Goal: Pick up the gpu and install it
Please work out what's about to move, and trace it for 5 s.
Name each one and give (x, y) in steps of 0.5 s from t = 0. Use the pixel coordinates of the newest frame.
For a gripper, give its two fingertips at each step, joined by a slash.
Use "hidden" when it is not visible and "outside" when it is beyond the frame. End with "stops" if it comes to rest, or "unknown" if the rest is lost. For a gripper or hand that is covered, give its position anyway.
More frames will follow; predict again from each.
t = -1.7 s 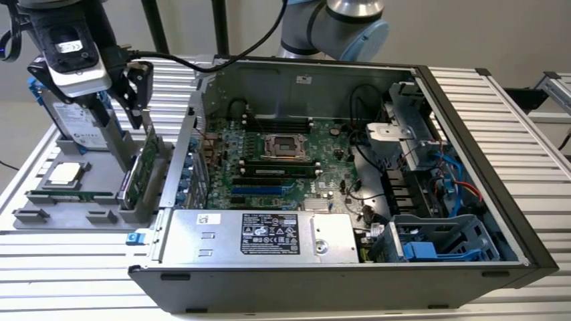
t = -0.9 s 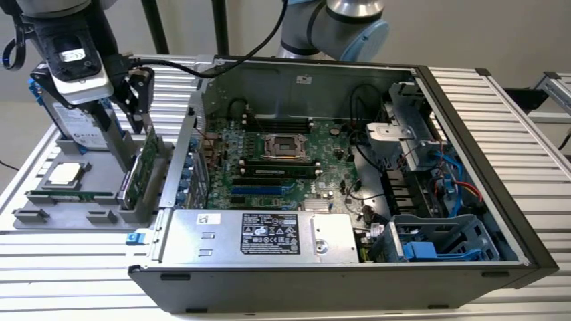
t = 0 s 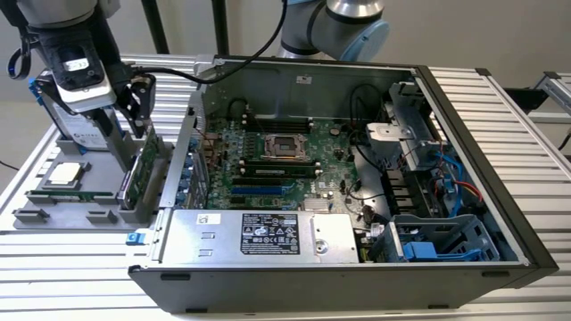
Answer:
gripper: (150, 131)/(90, 128) (151, 133)/(91, 130) (151, 135)/(92, 131) (151, 135)/(92, 132) (152, 136)/(93, 133) (152, 137)/(94, 134) (153, 139)/(95, 136) (154, 141)/(96, 138) (154, 143)/(97, 140) (155, 145)/(98, 142) (155, 148)/(98, 145)

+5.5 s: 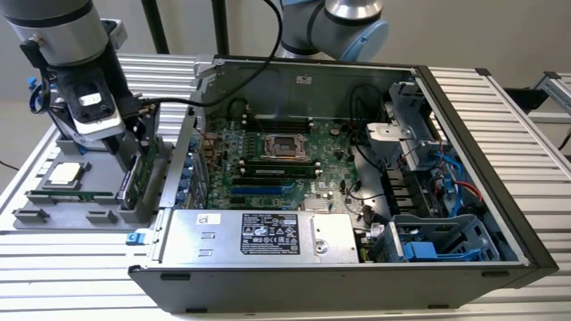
gripper: (154, 150)/(98, 147) (154, 153)/(98, 150) (154, 155)/(99, 152) (154, 157)/(99, 154) (154, 157)/(100, 154) (154, 157)/(100, 155) (154, 158)/(99, 155) (153, 159)/(99, 156) (154, 161)/(100, 158) stops

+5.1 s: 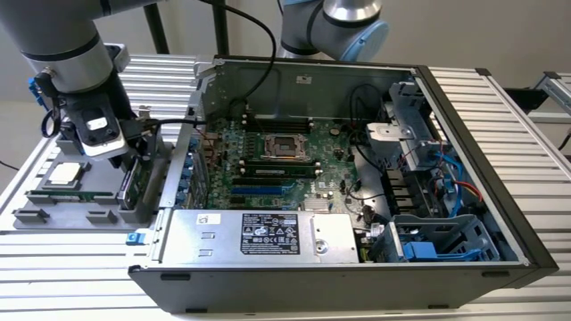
gripper: (155, 165)/(102, 162) (156, 166)/(103, 163) (156, 167)/(104, 165) (157, 169)/(104, 166) (157, 170)/(105, 167) (157, 171)/(105, 168) (157, 171)/(106, 169) (157, 171)/(106, 169) (157, 172)/(106, 169) (134, 175)/(134, 175) (134, 175)/(134, 175)

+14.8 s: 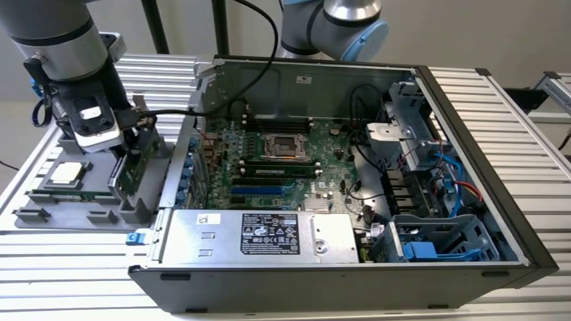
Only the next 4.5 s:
green graphics card: (133, 160) (132, 158) (131, 156) (130, 154) (129, 152) (128, 151) (127, 149) (126, 147) stops
gripper: (128, 162)/(128, 162) (127, 160)/(127, 160) (127, 158)/(127, 158) (126, 156)/(126, 156) (125, 155)/(125, 155) (124, 153)/(124, 153) (123, 151)/(123, 151) (122, 149)/(122, 149) stops

